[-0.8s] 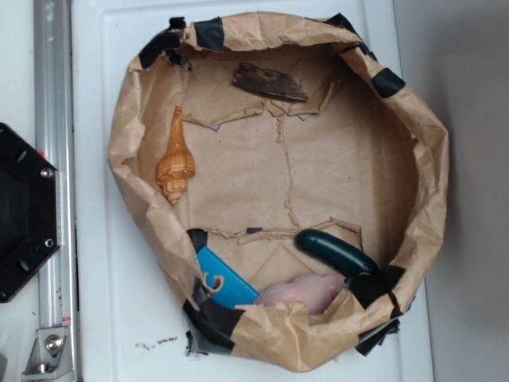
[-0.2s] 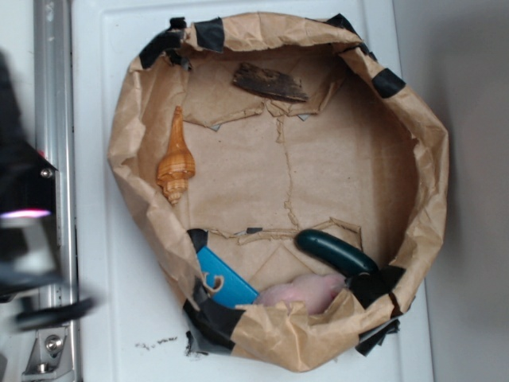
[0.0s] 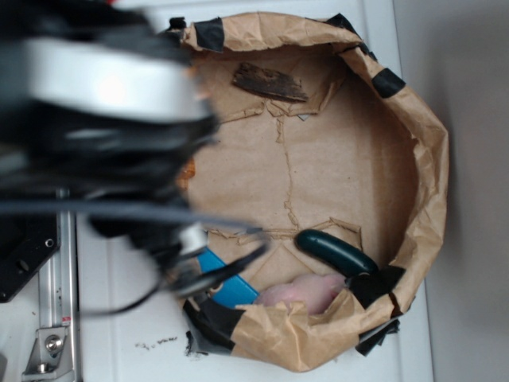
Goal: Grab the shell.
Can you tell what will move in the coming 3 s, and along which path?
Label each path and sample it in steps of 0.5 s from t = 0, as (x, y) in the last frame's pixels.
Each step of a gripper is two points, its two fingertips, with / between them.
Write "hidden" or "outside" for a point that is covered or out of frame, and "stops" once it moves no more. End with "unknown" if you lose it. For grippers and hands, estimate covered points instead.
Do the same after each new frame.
orange spiral shell: (175, 159) (175, 159) (175, 159) (175, 159) (172, 158) (170, 158) (165, 154)
robot gripper: (131, 179)/(179, 143) (237, 156)/(288, 120) (211, 151)/(262, 115) (180, 156)/(231, 126) (166, 158)/(214, 140) (152, 160)/(197, 155) (146, 158)/(188, 154)

